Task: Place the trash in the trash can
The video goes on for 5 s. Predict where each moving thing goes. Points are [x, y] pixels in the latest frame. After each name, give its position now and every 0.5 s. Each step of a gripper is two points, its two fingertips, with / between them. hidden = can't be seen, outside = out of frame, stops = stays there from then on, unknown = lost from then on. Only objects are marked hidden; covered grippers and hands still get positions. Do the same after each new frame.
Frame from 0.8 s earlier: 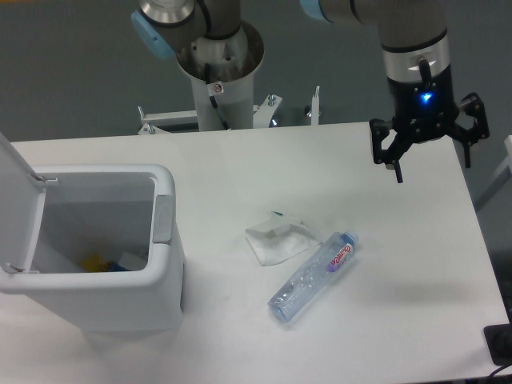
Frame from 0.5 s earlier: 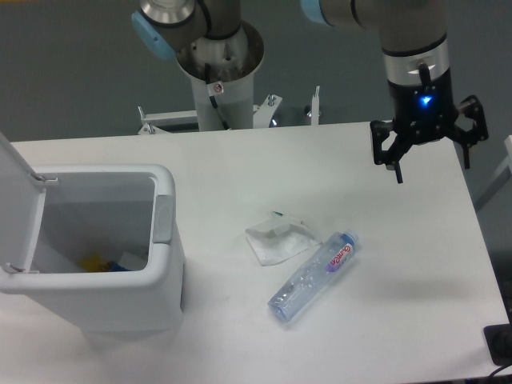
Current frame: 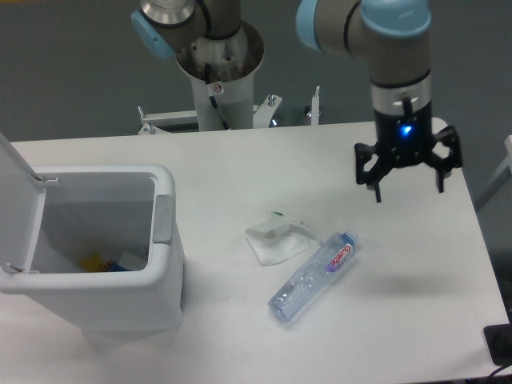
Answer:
white plastic wrapper: [280, 239] [280, 239] [280, 239] [281, 240] [284, 242] [300, 235] [293, 211] [190, 196] [109, 223] [108, 251] [112, 257]
gripper: [440, 186]/[382, 195] [388, 208]/[338, 206] [326, 231]/[290, 209] [294, 239]/[264, 214] [276, 230]/[276, 230] [269, 221]/[269, 221] [299, 212]/[299, 212] [156, 177]/[156, 177] [86, 196]/[70, 189] [125, 198]/[56, 172] [314, 213]/[249, 209]

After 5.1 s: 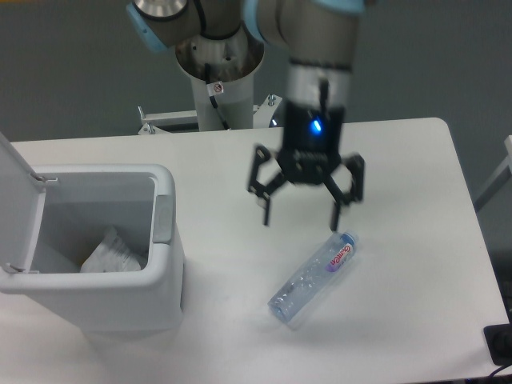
clear plastic bottle: [313, 277] [313, 277] [313, 277] [313, 277] [313, 277] [313, 277] [308, 270] [313, 278] [318, 298] [224, 268] [102, 244]
gripper: [332, 222]/[269, 218] [349, 262]/[297, 252] [335, 293]/[286, 281] [312, 301]/[273, 279] [300, 310]/[265, 285] [302, 311]/[268, 286] [297, 310]/[276, 295] [309, 312]/[286, 298] [335, 341]/[296, 339] [284, 311]/[233, 302] [97, 293]/[47, 272]

